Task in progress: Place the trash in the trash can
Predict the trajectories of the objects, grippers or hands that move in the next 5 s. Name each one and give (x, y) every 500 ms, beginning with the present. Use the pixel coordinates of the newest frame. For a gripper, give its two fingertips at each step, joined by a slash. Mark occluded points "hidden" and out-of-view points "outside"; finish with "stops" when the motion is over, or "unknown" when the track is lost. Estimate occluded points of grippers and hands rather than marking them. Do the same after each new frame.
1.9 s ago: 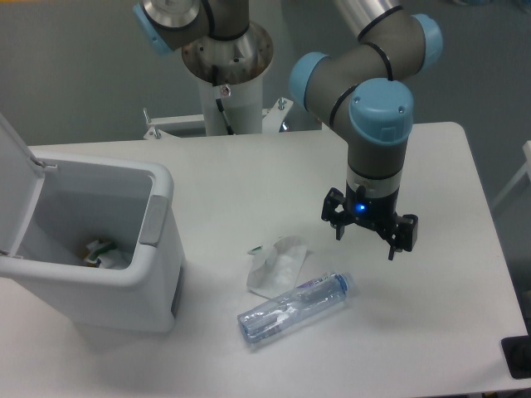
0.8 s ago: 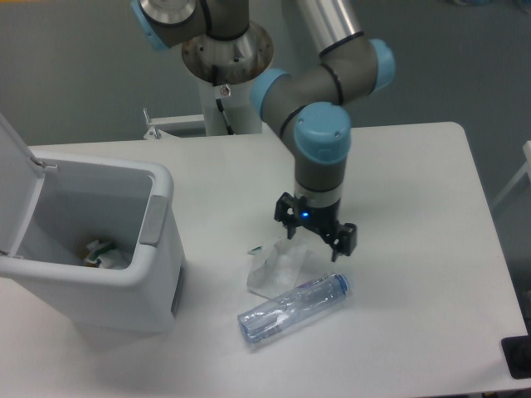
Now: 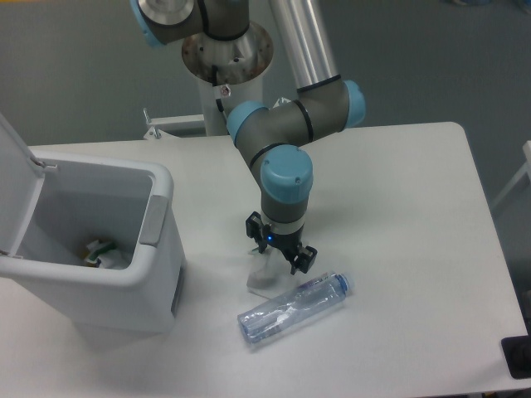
white plastic wrapper: (276, 266) (284, 274) (281, 270) (280, 283) (257, 288) (161, 247) (136, 255) (124, 255) stops
gripper: (297, 271)/(262, 248) (280, 261)/(280, 261) (274, 247)/(274, 247) (273, 249)/(273, 249) (251, 264)/(251, 264) (154, 212)/(154, 212) (118, 193)/(86, 172) (145, 222)/(85, 184) (264, 312)/(208, 285) (293, 335)/(244, 310) (292, 329)/(252, 300)

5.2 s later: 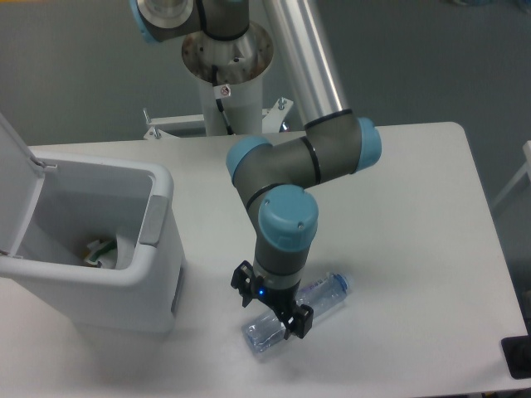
clear plastic bottle: (296, 313) (296, 313) (296, 313) (287, 308) (281, 316) (272, 319) (201, 270) (120, 218) (55, 187) (67, 216) (99, 231)
gripper: (289, 332)/(251, 302) (279, 348)/(243, 317) (280, 348)/(246, 317) (265, 347)/(254, 337) (266, 361)/(257, 354) (272, 360)/(256, 349) (210, 283)/(189, 264) (123, 214)/(106, 189) (46, 184)/(30, 158) (54, 207)/(20, 143) (124, 209)/(77, 142)

